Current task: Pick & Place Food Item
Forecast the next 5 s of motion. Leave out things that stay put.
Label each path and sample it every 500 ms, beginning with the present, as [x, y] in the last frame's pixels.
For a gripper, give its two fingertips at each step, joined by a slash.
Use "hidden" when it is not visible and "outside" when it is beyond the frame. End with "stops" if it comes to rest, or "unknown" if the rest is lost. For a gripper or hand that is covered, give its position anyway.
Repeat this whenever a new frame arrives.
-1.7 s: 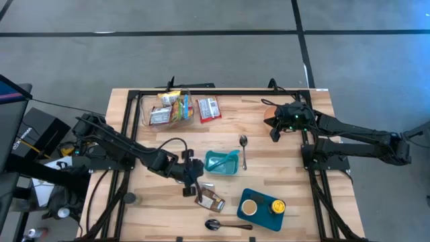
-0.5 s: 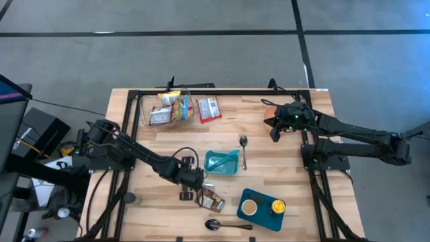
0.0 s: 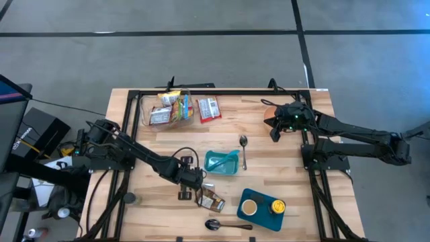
silver metal spoon: [194, 183] [194, 183] [194, 183] [194, 183] [194, 183] [194, 182] [194, 182] [194, 182] [195, 182] [202, 176] [209, 170]
robot's left gripper: [193, 180]/[193, 180] [193, 179]/[193, 182] [193, 177]/[192, 183] [192, 178]/[191, 183] [191, 180]/[191, 183] [191, 181]/[191, 182] [191, 181]/[191, 182] [191, 181]/[191, 182] [192, 181]/[192, 182] [199, 179]/[199, 179] [208, 169]/[208, 169]

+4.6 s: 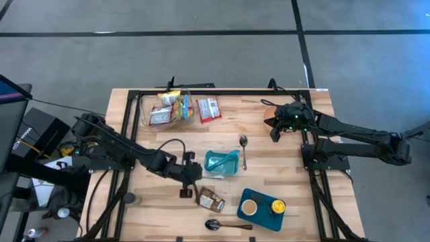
silver metal spoon: [204, 175] [211, 168] [217, 161] [224, 153] [223, 156] [223, 158] stops
robot's left gripper: [201, 177]/[201, 178] [211, 166]/[211, 167] [220, 148]/[220, 149] [227, 152]/[227, 153] [227, 157]/[228, 157] [222, 159]/[223, 160] [222, 159]/[222, 160] [222, 157]/[222, 159] [222, 157]/[223, 159] [226, 157]/[226, 158] [229, 157]/[229, 158]

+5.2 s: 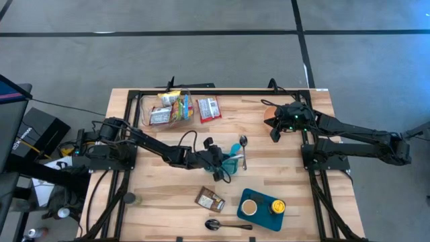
robot's left gripper: [230, 157]/[230, 157] [225, 158]/[225, 158] [207, 170]/[207, 170] [179, 189]/[179, 189] [151, 196]/[151, 196] [131, 203]/[131, 203] [119, 206]/[119, 206] [115, 204]/[115, 204] [118, 202]/[118, 202] stops

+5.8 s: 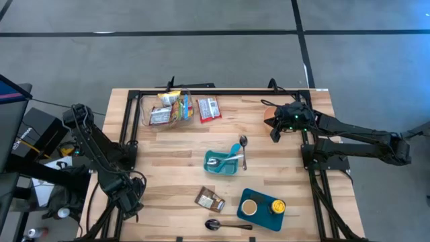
robot's left gripper: [121, 204]/[121, 204] [123, 202]/[123, 202] [128, 200]/[128, 200] [134, 196]/[134, 196] [136, 195]/[136, 195] [131, 199]/[131, 199] [132, 202]/[132, 202] [130, 205]/[130, 205] [129, 208]/[129, 208] [128, 205]/[131, 209] [127, 198]/[137, 208]

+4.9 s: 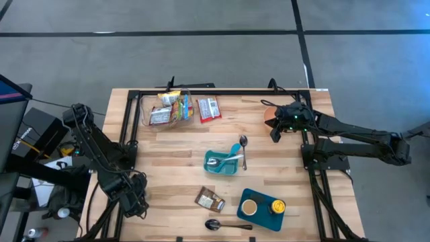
robot's left gripper: [128, 199]/[136, 208] [135, 193]/[142, 206] [139, 189]/[144, 202] [141, 191]/[145, 202] [142, 191]/[145, 200] [144, 189]/[147, 198] [147, 188]/[149, 197] [147, 188]/[150, 197] [147, 189]/[150, 197] [151, 185]/[154, 193] [161, 176]/[167, 182]

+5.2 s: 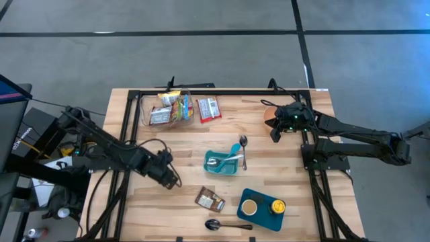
spice jar with black lid: hidden hidden [196, 153] [204, 135] [211, 132] [216, 133] [220, 133] stops
robot's left gripper: [165, 172]/[171, 177] [179, 163]/[185, 167] [191, 151]/[197, 154] [201, 133]/[206, 135] [209, 131]/[213, 132] [216, 132]/[220, 133] stops
robot's right gripper: [265, 122]/[265, 122] [264, 122]/[264, 121] [263, 119]/[263, 119] [256, 124]/[256, 124] [248, 134]/[248, 134] [238, 140]/[238, 140] [227, 145]/[228, 135] [222, 139]/[225, 125] [222, 140]/[224, 127] [221, 139]/[224, 126] [216, 141]/[218, 128]

